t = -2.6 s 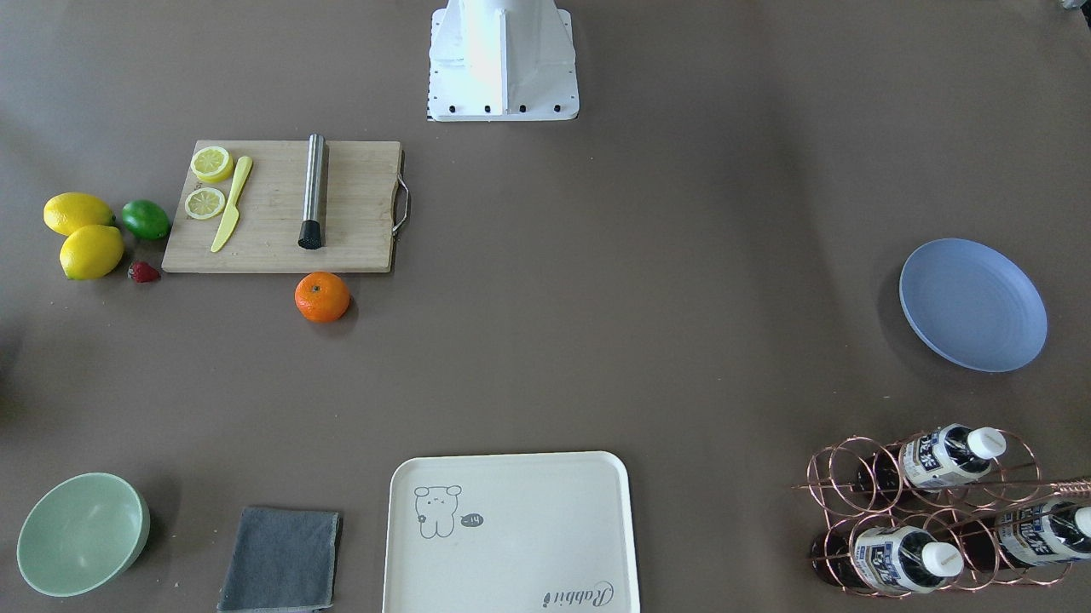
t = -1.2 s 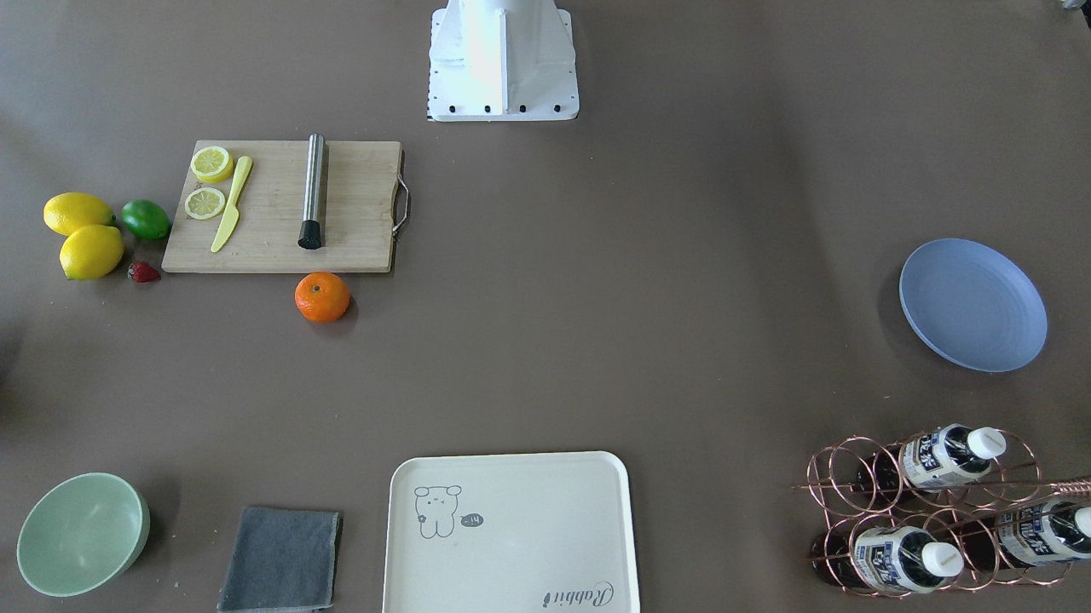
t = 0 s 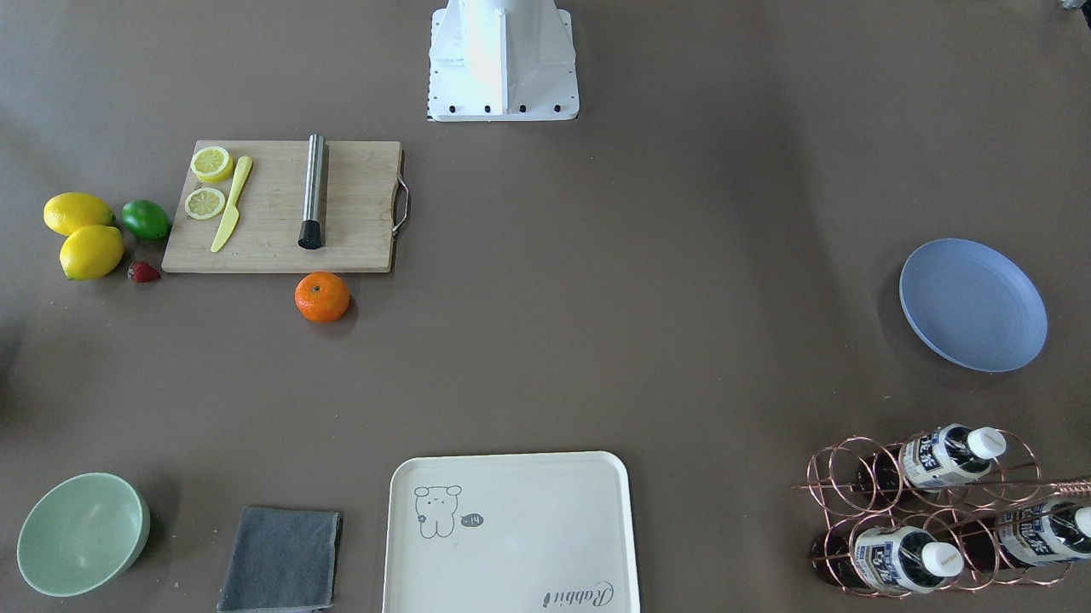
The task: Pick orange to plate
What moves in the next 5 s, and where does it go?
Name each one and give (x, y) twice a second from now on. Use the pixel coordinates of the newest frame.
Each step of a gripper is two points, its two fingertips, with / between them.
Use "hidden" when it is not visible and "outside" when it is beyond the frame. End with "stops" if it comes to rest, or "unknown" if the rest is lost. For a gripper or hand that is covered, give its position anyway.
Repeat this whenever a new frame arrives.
right gripper: outside outside outside outside outside (1059, 247)/(1089, 256) (1045, 268)/(1088, 278) (1031, 289)/(1086, 299) (1024, 292)/(1076, 301) (1019, 293)/(1065, 301) (1013, 295)/(1054, 301)

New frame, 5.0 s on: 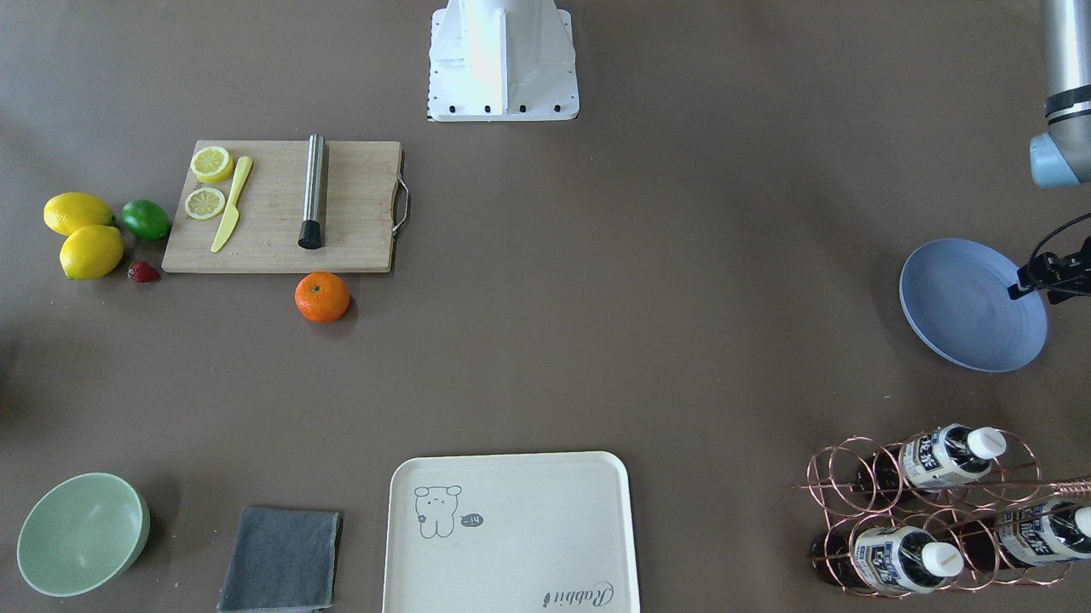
blue plate: (973, 305) (970, 303) (935, 305) (841, 317) (748, 328) (623, 315) (539, 296) (505, 284) (494, 281) stops
left gripper: outside outside outside outside (15, 252)/(0, 272) (99, 260)/(45, 281) (203, 274)/(127, 293) (285, 289)/(220, 303) (328, 294)/(272, 306) (343, 291)/(291, 304) (350, 289)/(301, 303)
right gripper: (1013, 295)/(1053, 301) (1020, 297)/(1041, 300) (993, 300)/(1001, 302) (905, 306)/(914, 307) (818, 311)/(826, 313) (693, 296)/(700, 297) (607, 279)/(614, 279) (573, 268)/(580, 268) (550, 265)/(582, 264) (541, 266)/(592, 264) (540, 266)/(594, 264)

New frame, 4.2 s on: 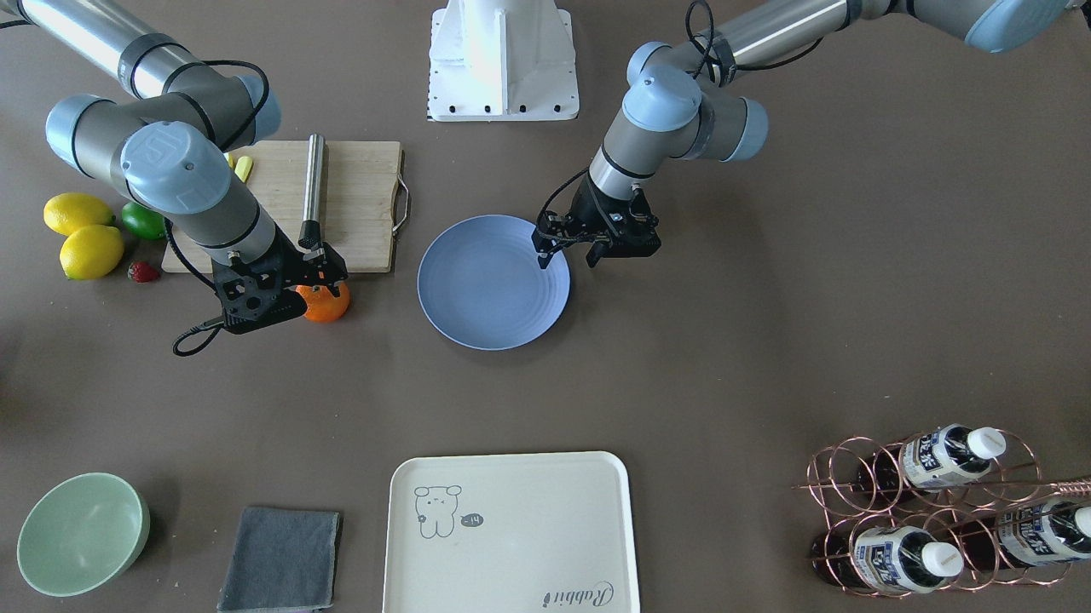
orange: (322, 296) (324, 296) (329, 297) (332, 298) (417, 283) (494, 269) stops
left gripper: (338, 293)/(285, 305) (347, 290)/(297, 303) (352, 288)/(304, 303) (356, 286)/(309, 303) (442, 274)/(393, 287) (520, 262)/(469, 273) (524, 265)/(466, 275) (479, 273)/(419, 283) (217, 304)/(176, 314) (27, 327)/(0, 337) outside
right gripper: (542, 266)/(592, 264) (541, 266)/(593, 264) (540, 267)/(594, 265) (540, 267)/(595, 266) (623, 284)/(680, 286) (699, 300)/(757, 305) (697, 301)/(756, 305) (696, 301)/(755, 305) outside outside outside

